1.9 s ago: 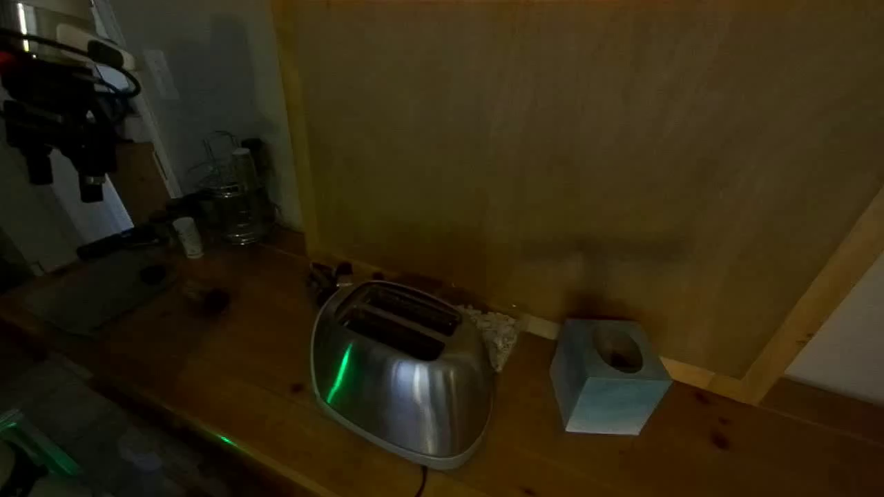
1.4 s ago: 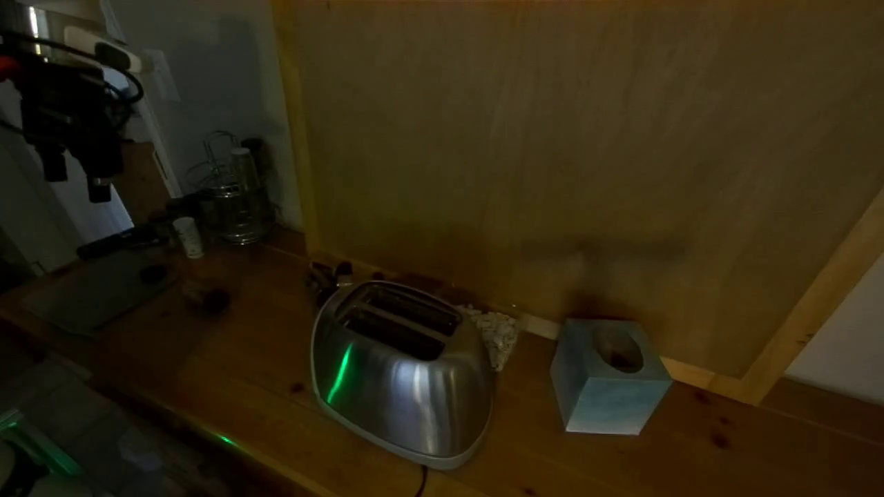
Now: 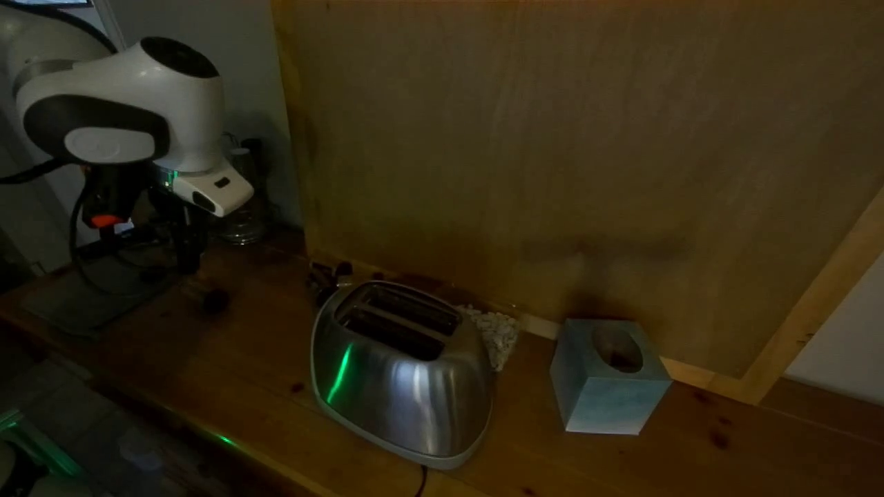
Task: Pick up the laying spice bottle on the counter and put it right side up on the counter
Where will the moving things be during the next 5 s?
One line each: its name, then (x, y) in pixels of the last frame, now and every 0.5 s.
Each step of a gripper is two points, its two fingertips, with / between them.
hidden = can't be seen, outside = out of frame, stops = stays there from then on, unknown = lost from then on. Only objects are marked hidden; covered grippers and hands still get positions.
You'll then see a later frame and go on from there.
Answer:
gripper: (187, 272)/(184, 233) (193, 276)/(203, 234) (198, 278)/(222, 241) (212, 291)/(239, 259) (212, 303)/(237, 273) (210, 311)/(237, 279) (206, 319)/(233, 286) (210, 312)/(236, 282) (217, 307)/(231, 292) (208, 311)/(237, 282) (200, 311)/(228, 284)

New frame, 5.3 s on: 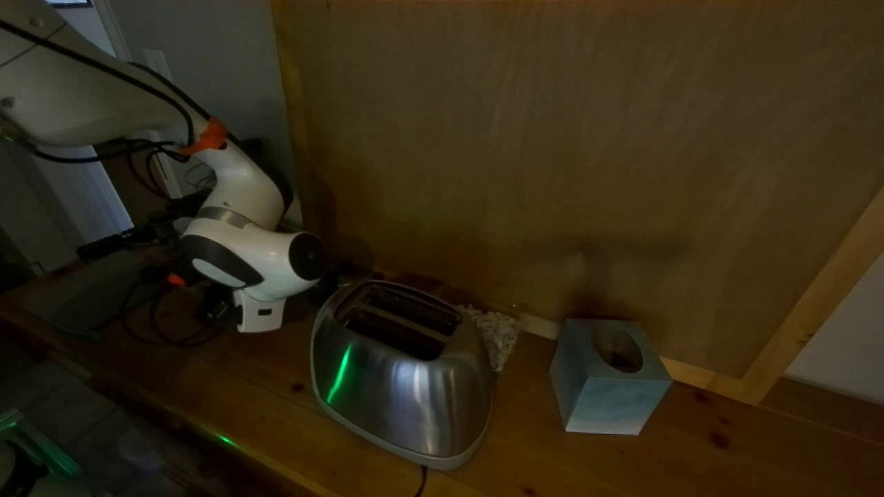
spice bottle with black cap: (206, 294) (206, 294) (208, 292) (211, 285) (206, 279) (207, 278) (212, 279) (221, 280) (233, 283) (241, 283) (245, 285)
gripper: (200, 313)/(226, 288) (202, 310)/(223, 291) (207, 306)/(225, 291) (212, 300)/(229, 285) (208, 290)/(223, 276) (203, 282)/(219, 269) (206, 277)/(221, 265) (219, 278)/(235, 266) (229, 277)/(246, 265) (236, 276)/(254, 264) (238, 275)/(257, 261)

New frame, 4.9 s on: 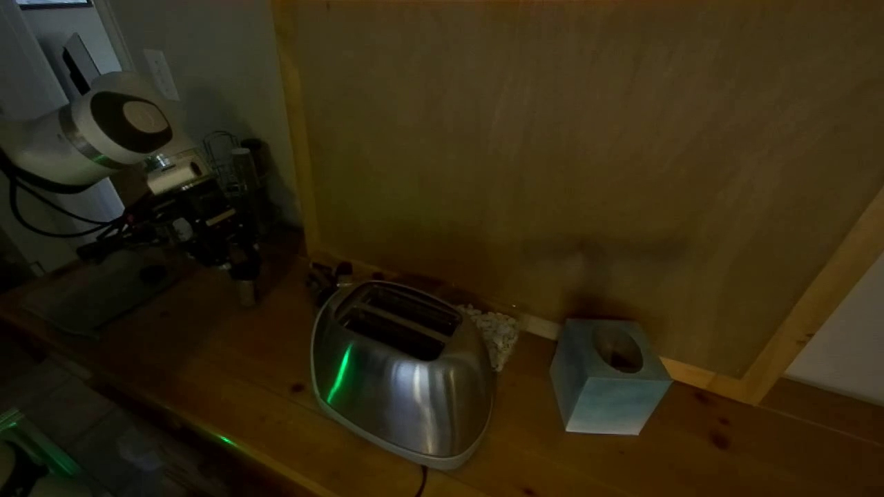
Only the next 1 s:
gripper: (239, 275)/(257, 262) (227, 275)/(260, 253) (229, 265)/(260, 241)

